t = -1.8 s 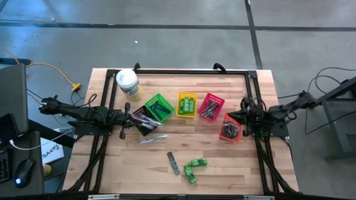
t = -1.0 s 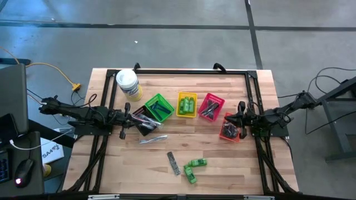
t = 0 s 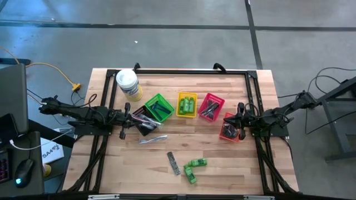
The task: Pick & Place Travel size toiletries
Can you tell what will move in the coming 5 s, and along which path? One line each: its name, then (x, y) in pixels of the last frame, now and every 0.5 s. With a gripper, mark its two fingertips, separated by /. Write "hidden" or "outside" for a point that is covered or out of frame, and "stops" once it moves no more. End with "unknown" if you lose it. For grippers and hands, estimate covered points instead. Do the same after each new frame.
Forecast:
robot's right gripper: (224, 120)/(224, 120) (223, 121)/(223, 121) (222, 121)/(222, 121) (222, 121)/(222, 121) (222, 121)/(222, 121) (222, 122)/(222, 122) (222, 122)/(222, 122) (222, 122)/(222, 122) (222, 122)/(222, 122) (222, 124)/(222, 124) (220, 128)/(220, 128)

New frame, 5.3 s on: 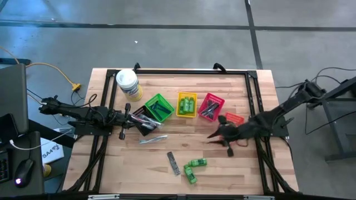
small green bottle: (198, 163) (198, 163) (198, 163) (197, 162) (197, 162) (195, 158) (197, 156) (206, 144) (222, 130) (230, 119) (232, 116)
robot's right gripper: (209, 141)/(209, 138) (202, 163)/(199, 152) (199, 170)/(196, 159) (198, 169)/(196, 158) (197, 165)/(196, 156) (196, 160)/(195, 155) (196, 158)/(195, 153) (203, 148)/(203, 143) (219, 133)/(218, 128) (228, 122)/(227, 118) (229, 119)/(228, 115)

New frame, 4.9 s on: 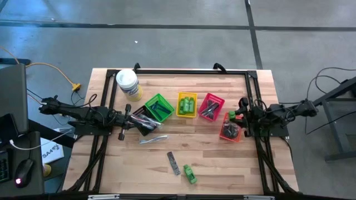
small green bottle: (232, 116) (230, 116) (229, 116) (229, 117) (229, 117) (229, 117) (229, 116) (227, 115) (220, 110) (205, 105) (193, 101)
robot's right gripper: (230, 119)/(229, 114) (228, 119)/(227, 114) (227, 119)/(227, 115) (227, 120)/(226, 115) (227, 120)/(226, 115) (226, 120)/(226, 115) (226, 120)/(226, 116) (226, 119)/(226, 114) (218, 114)/(219, 110) (203, 107)/(204, 103) (192, 103)/(193, 100)

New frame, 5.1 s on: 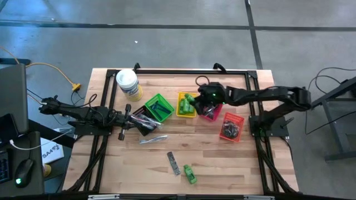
robot's right gripper: (190, 103)/(191, 100) (187, 101)/(190, 99) (188, 100)/(191, 98) (185, 100)/(189, 98) (185, 103)/(188, 101) (183, 105)/(187, 103) (181, 106)/(186, 102) (182, 100)/(187, 95) (195, 102)/(197, 93) (220, 113)/(220, 108) (226, 117)/(226, 117)

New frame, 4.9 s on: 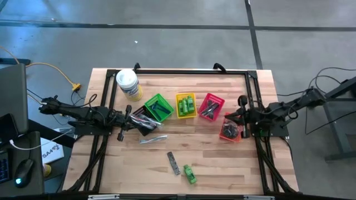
robot's left gripper: (142, 127)/(142, 127) (142, 127)/(142, 127) (142, 127)/(142, 127) (142, 127)/(142, 127) (142, 127)/(142, 127) (142, 127)/(142, 127) (145, 119)/(145, 119) (159, 139)/(159, 139) (163, 142)/(162, 147) (161, 138)/(160, 145) (159, 137)/(158, 145)
robot's right gripper: (225, 117)/(225, 117) (229, 119)/(229, 119) (229, 120)/(229, 120) (227, 124)/(227, 124) (227, 127)/(227, 127) stops

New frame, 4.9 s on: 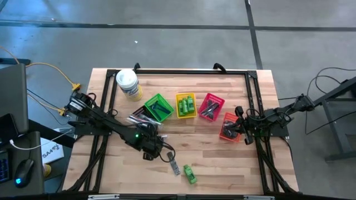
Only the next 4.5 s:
plastic-wrapped toothbrush: (153, 139) hidden hidden hidden hidden hidden hidden hidden hidden (155, 147)
robot's left gripper: (159, 137)/(158, 145) (159, 135)/(158, 143) (159, 133)/(159, 140) (157, 144)/(155, 151) (157, 149)/(155, 156) (153, 145)/(151, 153) (154, 147)/(152, 154) (153, 149)/(153, 150) (156, 145)/(155, 146) (157, 147)/(157, 147)

